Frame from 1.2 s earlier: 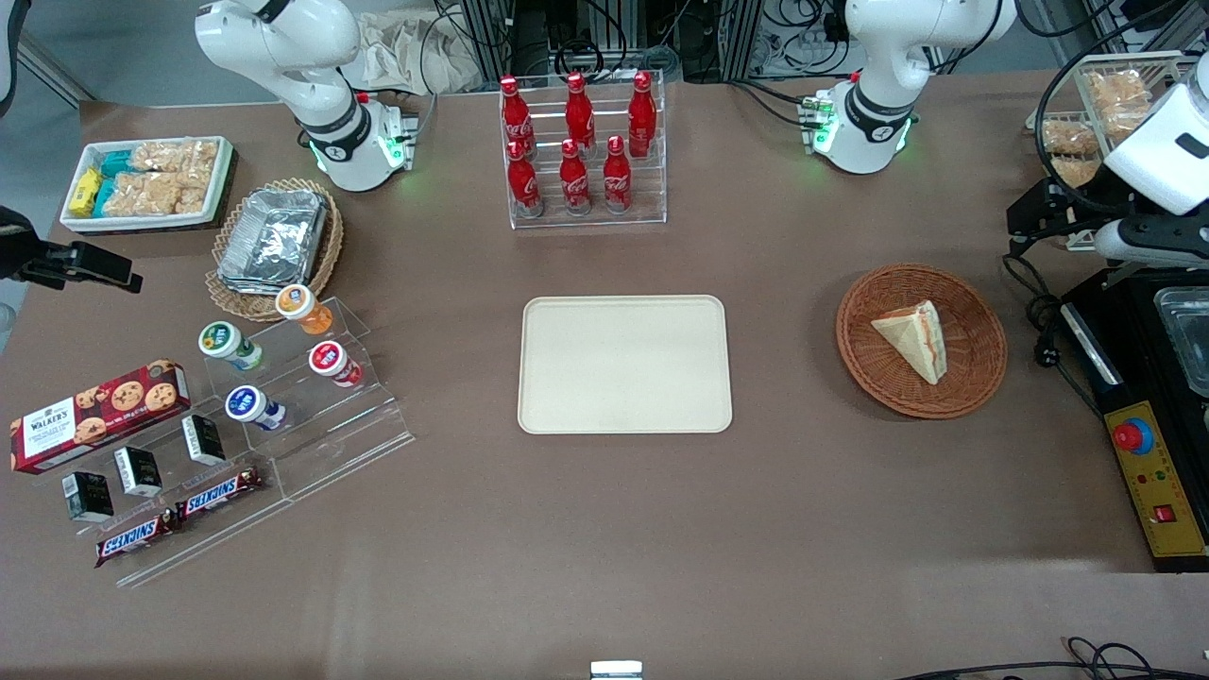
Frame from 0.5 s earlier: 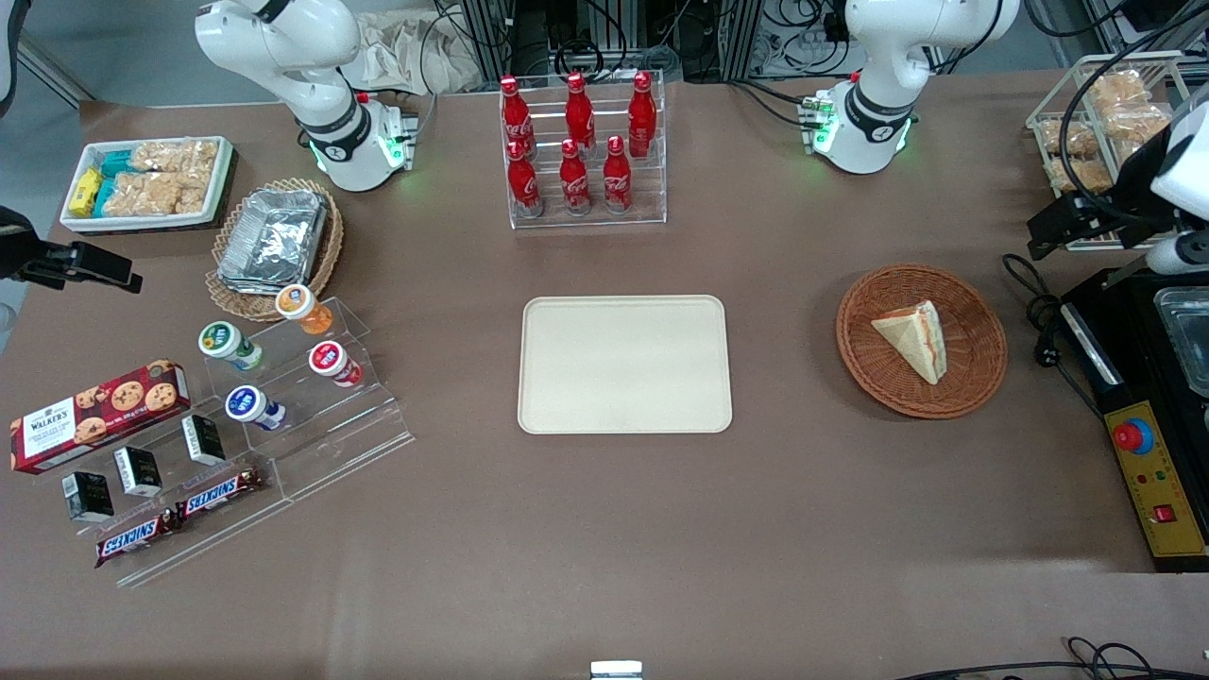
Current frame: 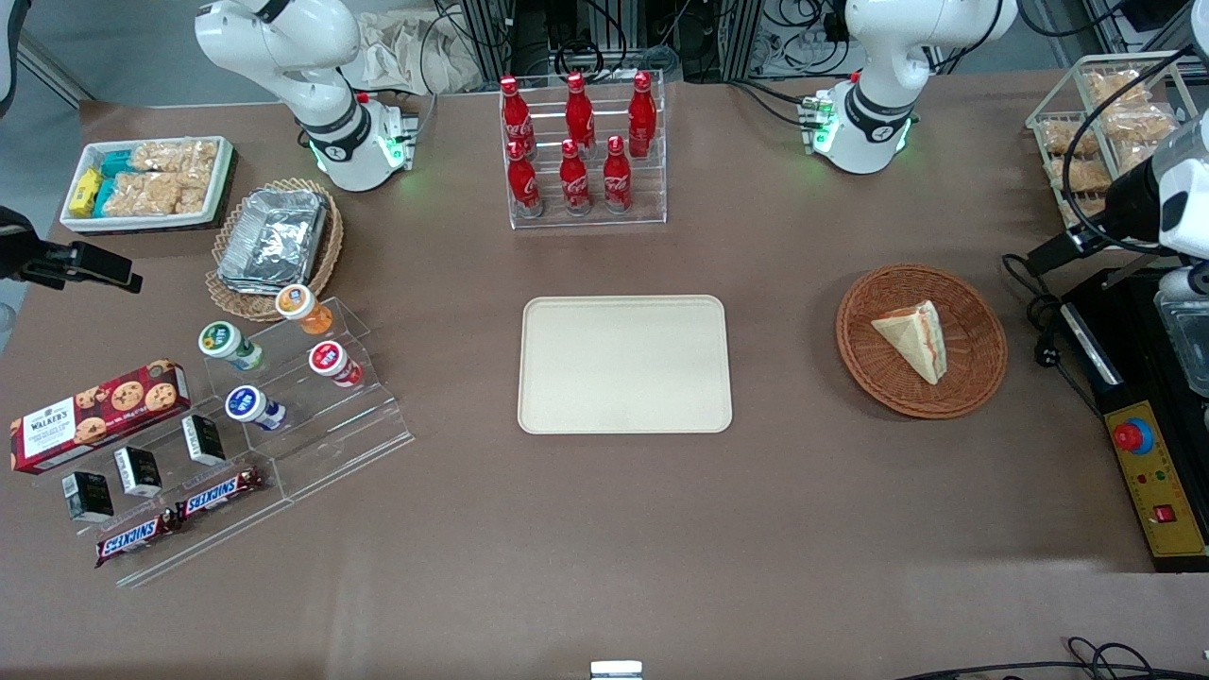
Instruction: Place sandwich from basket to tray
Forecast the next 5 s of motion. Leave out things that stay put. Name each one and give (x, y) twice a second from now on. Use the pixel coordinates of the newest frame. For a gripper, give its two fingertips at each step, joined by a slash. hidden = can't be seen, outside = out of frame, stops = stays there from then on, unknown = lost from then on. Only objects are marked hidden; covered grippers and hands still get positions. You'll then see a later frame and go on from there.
wrapped triangular sandwich: (914, 338) (914, 338) (914, 338) (914, 338) (914, 338) (914, 337) (942, 322) (1015, 274) (1020, 242) (898, 288) (777, 335)
gripper: (1031, 272)/(1093, 242) (984, 295)/(1021, 256) (945, 319)/(976, 282) (919, 336)/(947, 302) (902, 343)/(930, 312) (908, 339)/(919, 326) (923, 321)/(933, 312) (1018, 266)/(1033, 258) (995, 203)/(1016, 200) (818, 225)/(838, 224) (708, 316)/(725, 314)

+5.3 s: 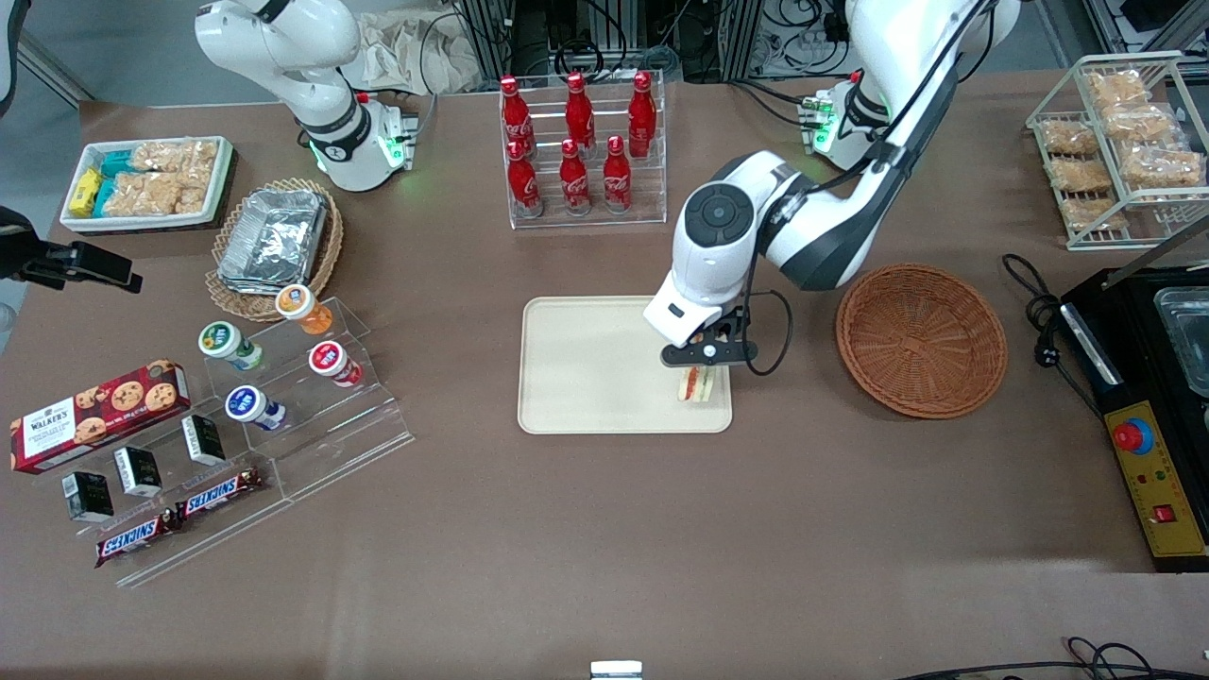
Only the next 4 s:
gripper: (691, 342)/(706, 341) (694, 357)/(708, 356) (689, 362)/(707, 361) (674, 362)/(722, 359) (673, 370)/(723, 365) (697, 351)/(753, 334) (818, 268)/(885, 246) (984, 216)/(1062, 212) (1034, 215)/(1113, 214)

